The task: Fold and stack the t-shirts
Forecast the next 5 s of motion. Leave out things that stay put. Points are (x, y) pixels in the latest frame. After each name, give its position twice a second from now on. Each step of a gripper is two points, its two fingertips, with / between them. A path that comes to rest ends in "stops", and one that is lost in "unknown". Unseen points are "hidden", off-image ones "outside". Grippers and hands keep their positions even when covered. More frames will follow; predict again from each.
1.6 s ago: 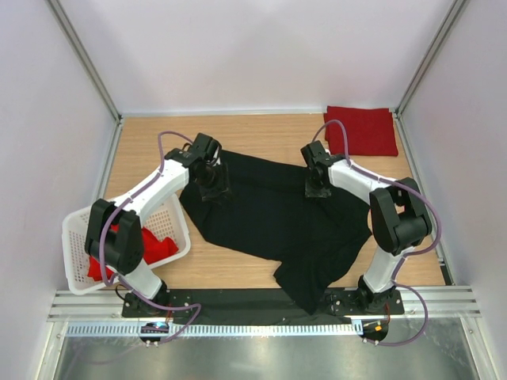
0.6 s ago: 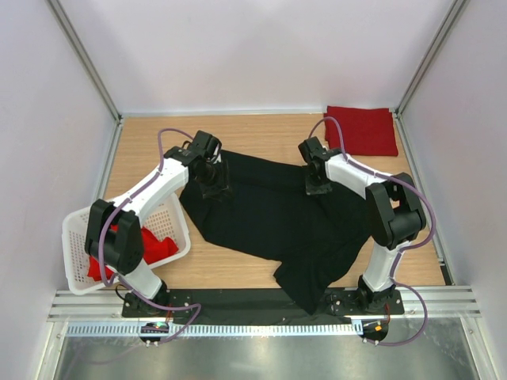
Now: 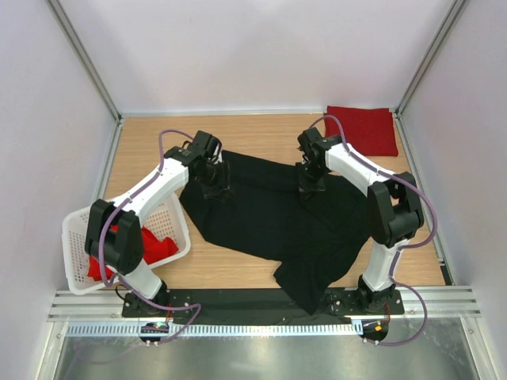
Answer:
black t-shirt: (284, 217) (284, 217) (284, 217) (284, 217) (284, 217) (284, 217) (284, 217) (294, 212) (304, 208) (309, 206) (309, 206)
robot's left gripper: (225, 200)/(235, 197) (233, 198)/(243, 195) (267, 194)/(277, 191) (275, 203)/(283, 200) (274, 200)/(280, 198) (273, 196)/(280, 194) (244, 179)/(252, 176) (237, 189)/(247, 186) (227, 191)/(239, 188) (225, 200)/(238, 201) (225, 205)/(232, 206)
robot's right gripper: (302, 200)/(302, 200) (321, 197)/(332, 201) (335, 225)/(344, 233) (333, 222)/(340, 228) (337, 227)/(337, 227) (338, 228)/(342, 231) (349, 191)/(358, 197) (354, 178)/(362, 183) (369, 169)/(380, 174) (335, 164)/(350, 169) (330, 198)/(345, 200)

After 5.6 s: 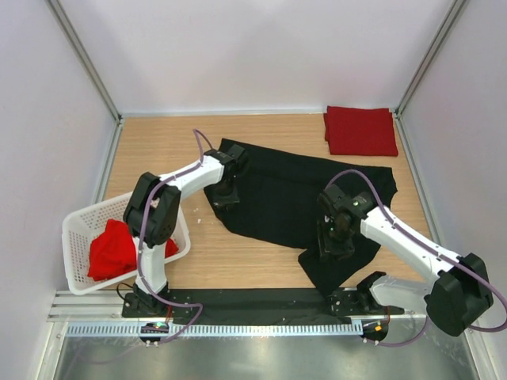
black t-shirt: (309, 206) (309, 206) (309, 206) (309, 206) (309, 206) (309, 206) (308, 205) (307, 203) (304, 195) (303, 188) (302, 184)
robot's left gripper: (226, 211)/(227, 211) (224, 215)/(224, 215) (216, 215)/(216, 215) (215, 214)/(215, 214) (211, 212)/(211, 212) (211, 212)/(211, 212) (211, 212)/(211, 212) (210, 208)/(210, 208) (214, 195)/(214, 195) (220, 181)/(220, 181) (221, 168)/(221, 168)
robot's right gripper: (321, 260)/(334, 260) (337, 258)/(348, 263) (333, 258)/(344, 265) (336, 266)/(342, 270) (337, 266)/(338, 266) (325, 257)/(335, 265) (329, 262)/(329, 262) (339, 249)/(339, 249) (351, 226)/(351, 226) (353, 204)/(353, 204) (351, 191)/(351, 191)

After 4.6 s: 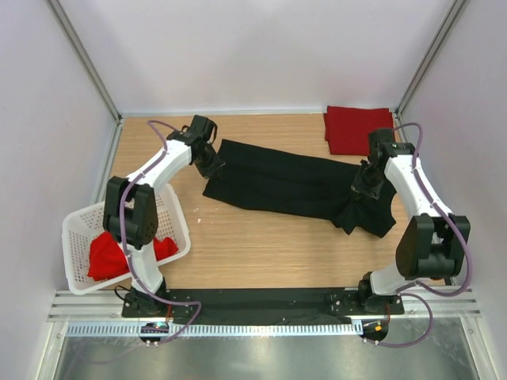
robot's left gripper: (221, 176)/(221, 176) (220, 167)/(220, 167) (223, 165)/(223, 165) (214, 171)/(226, 164) (212, 178)/(221, 173) (224, 188)/(231, 183) (224, 188)/(230, 183) (212, 200)/(221, 196) (211, 186)/(221, 181) stops
robot's right gripper: (353, 200)/(353, 200) (349, 190)/(349, 190) (352, 187)/(352, 187) (349, 179)/(352, 182) (371, 182)/(377, 186) (373, 213)/(378, 217) (386, 227)/(392, 232) (359, 206)/(383, 222) (337, 216)/(352, 227) (335, 218)/(341, 224) (345, 195)/(345, 195)

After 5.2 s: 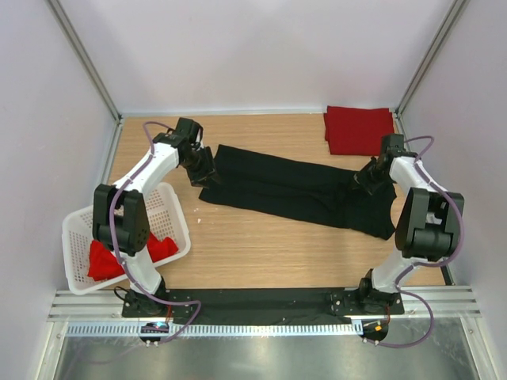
robot's left gripper: (210, 186)/(220, 182) (209, 187)/(219, 183) (209, 186)/(220, 182) (220, 184)/(229, 180) (225, 177)/(233, 172) (227, 184)/(235, 179) (226, 179)/(235, 174) (228, 184)/(237, 180) stops
robot's right gripper: (350, 189)/(350, 189) (352, 180)/(353, 181) (365, 170)/(370, 175) (357, 188)/(363, 192) (363, 201)/(370, 205) (374, 221)/(379, 226) (371, 202)/(382, 209) (369, 185)/(378, 191) (355, 171)/(363, 176) (354, 165)/(363, 169) (353, 170)/(360, 173)

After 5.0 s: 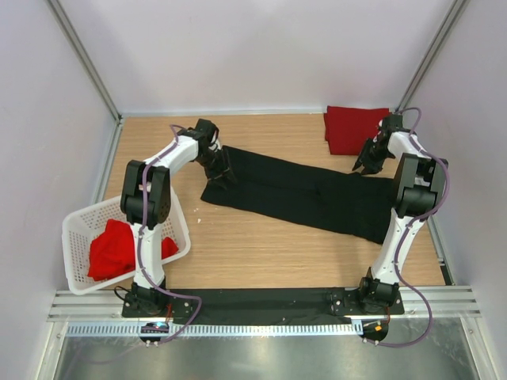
robot's left gripper: (227, 187)/(236, 183) (227, 187)/(236, 183) (227, 187)/(236, 182) (227, 187)/(236, 182) (227, 187)/(236, 182) (227, 186)/(235, 182) (227, 186)/(235, 182) (227, 186)/(235, 182) (229, 187)/(237, 182) (243, 187)/(253, 182) (244, 186)/(253, 181)
robot's right gripper: (353, 170)/(360, 174) (360, 172)/(360, 172) (364, 174)/(364, 174) (357, 174)/(363, 177) (355, 171)/(363, 174) (359, 174)/(359, 174) (363, 170)/(363, 170) (362, 186)/(362, 186) (357, 210)/(357, 210) (359, 220)/(364, 222) (342, 204)/(347, 207)

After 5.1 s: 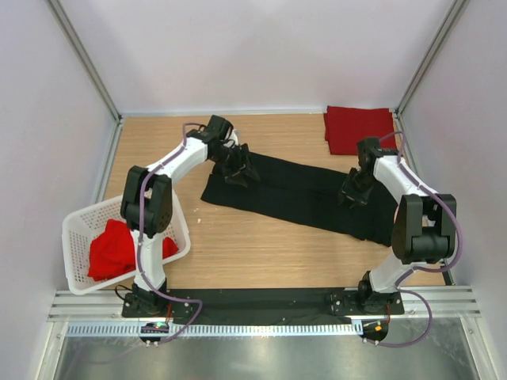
black t-shirt: (302, 195) (302, 195) (302, 195) (302, 195) (302, 195) (302, 195) (302, 195) (302, 195) (302, 195) (302, 197) (300, 207)
robot's left gripper: (248, 185)/(259, 179) (298, 190)/(309, 185) (317, 195)/(325, 192) (320, 199)/(327, 196) (322, 202)/(326, 200) (324, 199)/(325, 198) (317, 202)/(319, 201) (301, 196)/(311, 194) (238, 175)/(249, 171) (212, 191)/(224, 186) (204, 190)/(216, 185)
robot's right gripper: (340, 204)/(348, 209) (367, 212)/(376, 221) (371, 214)/(376, 220) (368, 217)/(371, 220) (372, 214)/(372, 214) (374, 209)/(374, 209) (374, 211)/(375, 211) (376, 195)/(383, 202) (302, 167)/(312, 172) (257, 160)/(266, 163) (243, 184)/(254, 184)

